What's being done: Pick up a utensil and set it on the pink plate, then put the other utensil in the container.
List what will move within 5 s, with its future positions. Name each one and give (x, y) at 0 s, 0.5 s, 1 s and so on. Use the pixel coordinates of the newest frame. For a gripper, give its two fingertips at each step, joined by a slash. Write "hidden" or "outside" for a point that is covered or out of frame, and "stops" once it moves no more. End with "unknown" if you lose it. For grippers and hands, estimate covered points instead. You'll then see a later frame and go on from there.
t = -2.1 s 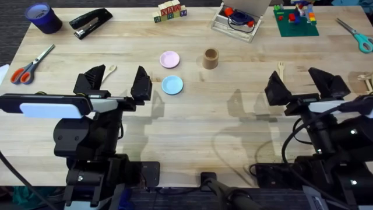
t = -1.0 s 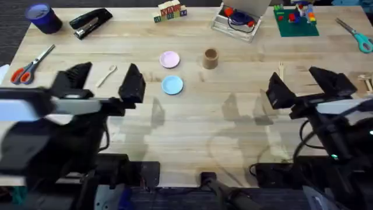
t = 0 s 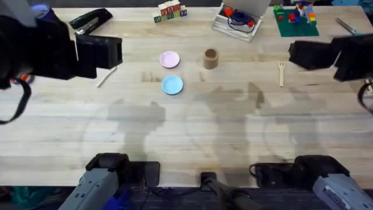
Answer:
robot's left gripper: (56, 37)/(108, 45) (55, 40)/(106, 48) (52, 40)/(104, 49) (54, 39)/(105, 53) (71, 52)/(107, 66) (77, 59)/(102, 69) (92, 65)/(111, 75) (95, 69)/(112, 79) stops
robot's right gripper: (294, 44)/(333, 41) (301, 35)/(341, 33) (299, 43)/(338, 41) stops

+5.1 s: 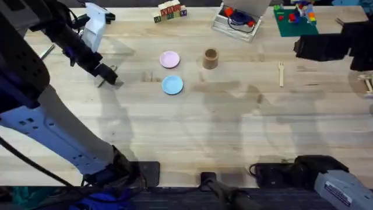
small wooden spoon: (107, 76) (107, 76) (107, 76) (110, 75) (123, 72) (145, 63) (167, 53) (171, 53) (170, 55) stops
robot's left gripper: (97, 70)/(113, 81) (97, 69)/(114, 81) (103, 72)/(111, 77) (108, 74)/(108, 74) (123, 67)/(124, 67) (146, 55)/(146, 55) (172, 49)/(172, 49) (172, 50)/(172, 50) (171, 54)/(171, 54) (169, 53)/(172, 55) (165, 50)/(176, 58)

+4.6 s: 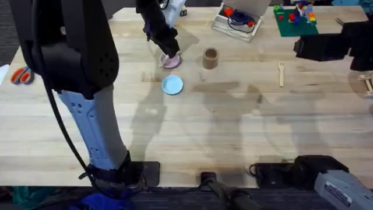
robot's left gripper: (169, 53)/(172, 55) (163, 48)/(178, 60) (163, 53)/(178, 65) (162, 39)/(177, 56) (152, 39)/(166, 56) (158, 49)/(171, 70) (166, 51)/(177, 72) stops
robot's right gripper: (299, 44)/(338, 42) (299, 44)/(338, 42) (299, 44)/(338, 42) (299, 44)/(338, 42) (299, 44)/(338, 43) (297, 52)/(335, 50) (291, 65)/(327, 64) (274, 69)/(305, 71) (276, 67)/(303, 73) (270, 69)/(295, 75) (269, 70)/(293, 75)

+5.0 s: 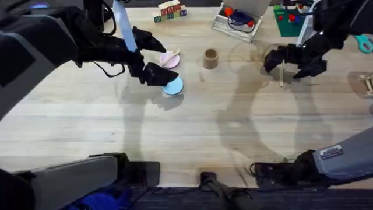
small wooden fork: (282, 74) (284, 66) (287, 59) (278, 41) (267, 22) (261, 10) (252, 12) (237, 21) (226, 27) (221, 31) (217, 35)
robot's right gripper: (269, 70)/(293, 75) (281, 71)/(281, 71) (284, 61)/(284, 61) (280, 32)/(280, 32) (265, 11)/(265, 11) (263, 1)/(263, 1) outside (238, 19)/(238, 19) (228, 26)/(228, 25) (221, 33)/(221, 33) (216, 36)/(216, 36)

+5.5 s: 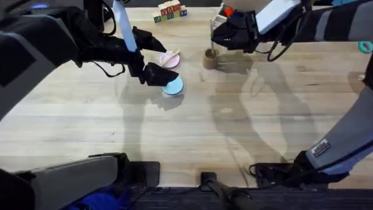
small wooden fork: (212, 38) (212, 36) (211, 37) (209, 42) (209, 46) (209, 49) (208, 54) (208, 58) stops
robot's right gripper: (213, 36)/(213, 36) (213, 34)/(213, 34) (212, 36)/(212, 35) (211, 42)/(211, 41) (210, 45)/(210, 45) (210, 50)/(210, 45) (211, 53)/(209, 42) (211, 57)/(208, 39) (211, 44)/(209, 33) (214, 21)/(213, 10) (217, 9)/(221, 2)

